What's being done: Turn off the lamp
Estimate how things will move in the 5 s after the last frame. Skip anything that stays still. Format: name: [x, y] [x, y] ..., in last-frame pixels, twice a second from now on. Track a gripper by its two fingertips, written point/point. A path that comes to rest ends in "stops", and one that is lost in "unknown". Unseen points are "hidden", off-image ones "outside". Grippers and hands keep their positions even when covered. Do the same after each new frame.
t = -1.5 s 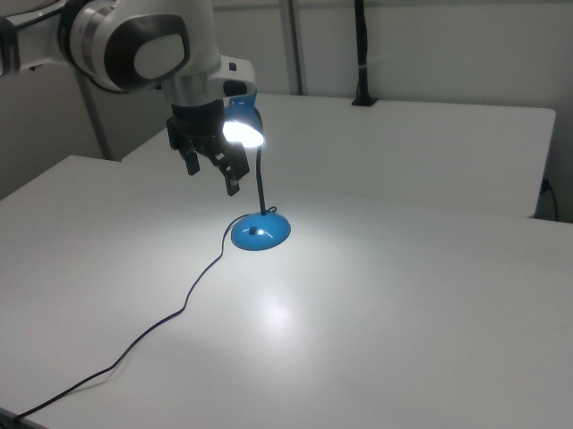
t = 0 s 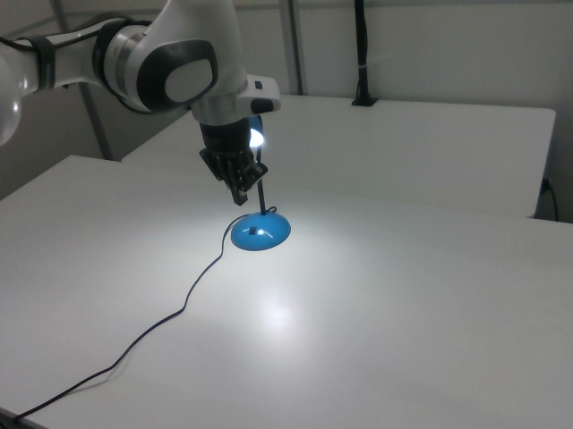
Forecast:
gripper: [242, 203]/[241, 202] [253, 210]/[253, 210] [262, 222]/[261, 222] [263, 222]/[262, 222] [269, 225]/[268, 225] [258, 228]/[258, 228] [258, 237]/[258, 237] [253, 235]/[253, 235] stops

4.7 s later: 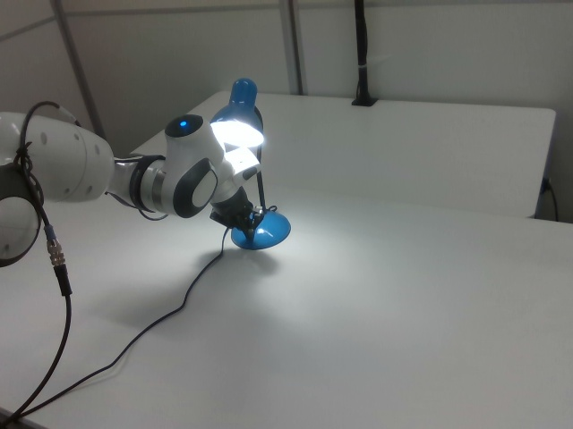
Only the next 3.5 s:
gripper: [251, 236]/[251, 236] [255, 220]/[255, 220] [252, 226]/[252, 226] [252, 228]/[252, 228] [252, 232]/[252, 232] [247, 216]/[247, 216] [218, 206]/[207, 203] [214, 202]/[176, 192]

